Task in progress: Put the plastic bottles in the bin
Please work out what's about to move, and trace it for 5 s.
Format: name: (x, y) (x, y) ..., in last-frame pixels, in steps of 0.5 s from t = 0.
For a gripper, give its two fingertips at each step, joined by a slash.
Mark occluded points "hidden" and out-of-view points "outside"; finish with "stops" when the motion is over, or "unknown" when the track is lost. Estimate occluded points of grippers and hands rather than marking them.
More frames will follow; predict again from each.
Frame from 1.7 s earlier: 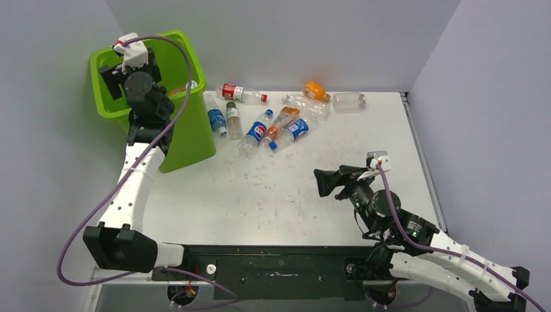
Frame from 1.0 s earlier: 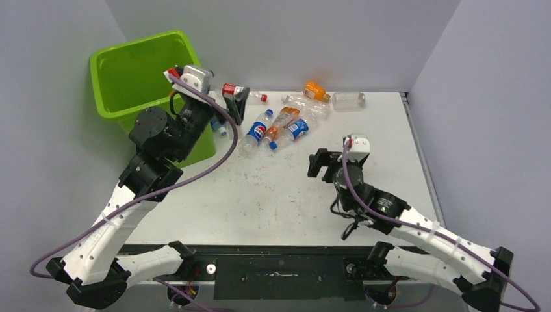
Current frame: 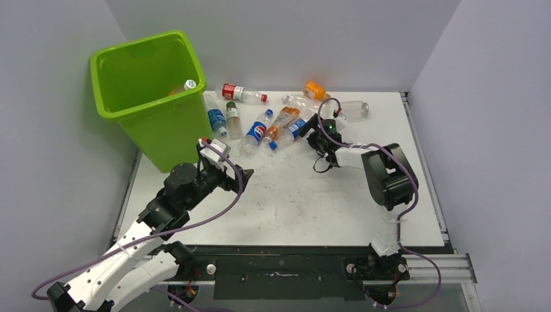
blue-capped Pepsi bottle: (294, 132) (294, 133) (296, 135) (306, 145) (313, 158) (307, 161) (301, 161) (294, 160) (285, 152) (285, 196) (291, 187)
robot's left gripper: (229, 154)/(253, 169) (229, 154)/(253, 169) (227, 154)/(252, 169) (224, 155)/(249, 169) (249, 158)/(268, 174) (282, 179)/(291, 197) (293, 187)/(298, 205) (292, 194)/(295, 200) (258, 159)/(263, 169) (257, 172)/(254, 179) (266, 160)/(262, 166)
robot's right gripper: (300, 129)/(315, 141) (294, 117)/(308, 131) (300, 126)/(306, 132) (309, 130)/(316, 135) (313, 147)/(319, 145) (302, 157)/(306, 153) (305, 152)/(308, 146) (296, 157)/(306, 146) (334, 148)/(355, 130) (298, 174)/(316, 155) (292, 202)/(304, 184)

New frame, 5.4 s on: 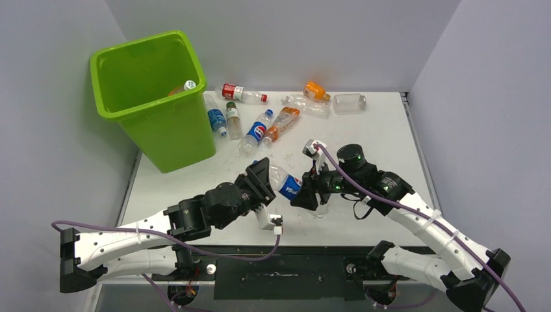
blue-capped Pepsi bottle: (291, 187) (310, 169) (321, 157) (318, 154) (316, 157) (275, 121) (140, 50) hidden (162, 91) stops
robot's left gripper: (268, 160)/(263, 166) (253, 148)/(265, 175) (269, 121)/(286, 137) (298, 122)/(306, 135) (309, 122)/(312, 126) (271, 97)/(276, 101) (95, 18)/(110, 15) (131, 35)/(170, 27) (234, 66)/(271, 83) (243, 149)/(267, 168) (234, 161)/(259, 178)
robot's right gripper: (292, 201)/(299, 191) (315, 180)/(323, 170) (314, 176)/(322, 168) (309, 174)/(316, 166) (305, 177)/(311, 168) (308, 178)/(324, 161) (317, 175)/(335, 161) (313, 177)/(331, 163) (316, 151)/(339, 154) (352, 130)/(364, 148) (353, 116)/(358, 135)

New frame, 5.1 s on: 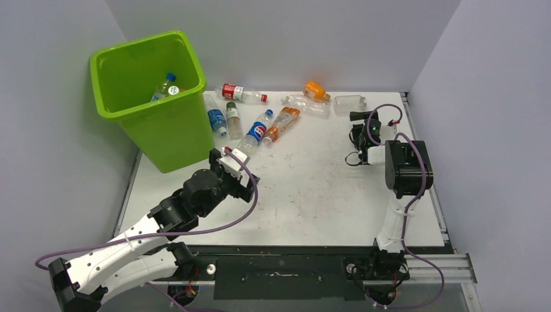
clear jar with silver lid: (350, 104) (350, 104) (350, 104) (351, 99) (352, 94) (353, 90) (352, 89) (351, 93) (352, 94) (354, 89) (356, 89)
robot's right gripper: (352, 113)/(355, 131) (351, 108)/(353, 126) (347, 102)/(350, 119) (345, 91)/(345, 108) (344, 84)/(343, 101) (344, 82)/(342, 98) (343, 88)/(342, 97) (343, 99)/(343, 101) (347, 88)/(346, 104) (346, 81)/(345, 98) (347, 78)/(344, 94)

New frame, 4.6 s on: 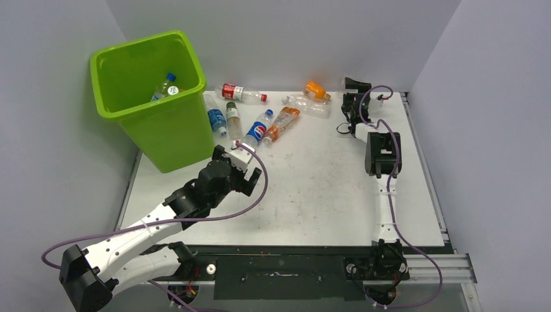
clear jar with silver lid: (355, 87) (356, 90) (357, 96) (354, 110) (329, 123) (280, 146) (268, 180) (273, 181) (270, 179) (175, 95) hidden
robot's left gripper: (231, 159)/(255, 174) (231, 160)/(255, 174) (231, 160)/(255, 175) (231, 159)/(255, 173) (232, 156)/(257, 170) (231, 147)/(255, 162) (246, 148)/(265, 163) (267, 165)/(281, 181) (272, 167)/(283, 179) (178, 89)/(208, 97) (119, 55)/(145, 44)
robot's right gripper: (346, 81)/(345, 97) (347, 80)/(345, 94) (348, 84)/(346, 96) (347, 98)/(346, 110) (331, 115)/(337, 126) (262, 170)/(277, 157) (264, 206)/(279, 187) (269, 203)/(284, 184) (266, 208)/(286, 184) (279, 193)/(303, 173) (299, 182)/(325, 172)

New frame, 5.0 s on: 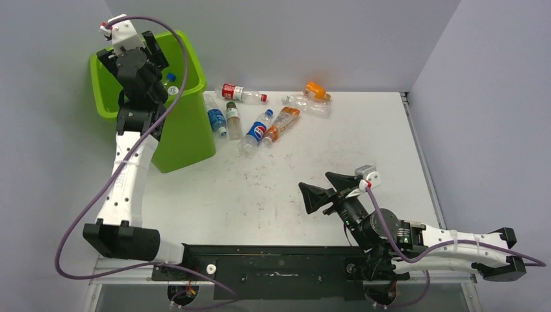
crushed orange-label bottle: (281, 124) (281, 124) (281, 124) (281, 124) (281, 124) (281, 124) (284, 132) (291, 147) (298, 161) (300, 173) (296, 177)
robot's left gripper: (120, 57)/(146, 46) (133, 54)/(166, 42) (209, 75)/(245, 83) (227, 144)/(253, 158) (220, 153)/(246, 164) (215, 151)/(242, 161) (214, 151)/(241, 161) (214, 151)/(241, 161) (244, 157)/(264, 170) (286, 184)/(291, 199) (292, 186)/(295, 192)
robot's right gripper: (299, 183)/(324, 172) (302, 185)/(328, 175) (309, 156)/(336, 156) (301, 148)/(318, 157) (281, 114)/(294, 127) (282, 111)/(295, 124) (288, 119)/(292, 123) (297, 133)/(298, 134) (304, 143)/(304, 143) (308, 154)/(308, 153) (302, 160)/(301, 159)

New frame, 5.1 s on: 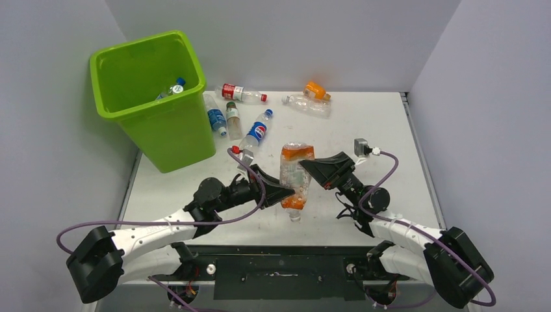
crushed orange-label bottle: (295, 178) (283, 152) (281, 172) (278, 175) (280, 175) (293, 169) (320, 159) (323, 165) (321, 166) (316, 166) (307, 160)
robot's left gripper: (294, 187)/(294, 189) (277, 161)/(278, 163) (271, 169)/(271, 170) (271, 166)/(271, 166) (275, 165)/(274, 166) (280, 157)/(274, 171) (276, 159)/(292, 189) (273, 135)/(280, 144) (295, 135)/(298, 144) (304, 140)/(307, 143) (270, 110)/(276, 115)
robot's right gripper: (302, 161)/(301, 160) (311, 161)/(318, 146) (316, 173)/(330, 161) (302, 175)/(308, 171) (296, 184)/(292, 182) (303, 176)/(302, 173) (327, 172)/(331, 167) (329, 178)/(333, 172) (328, 179)/(332, 173) (325, 182)/(329, 176) (326, 183)/(340, 162)

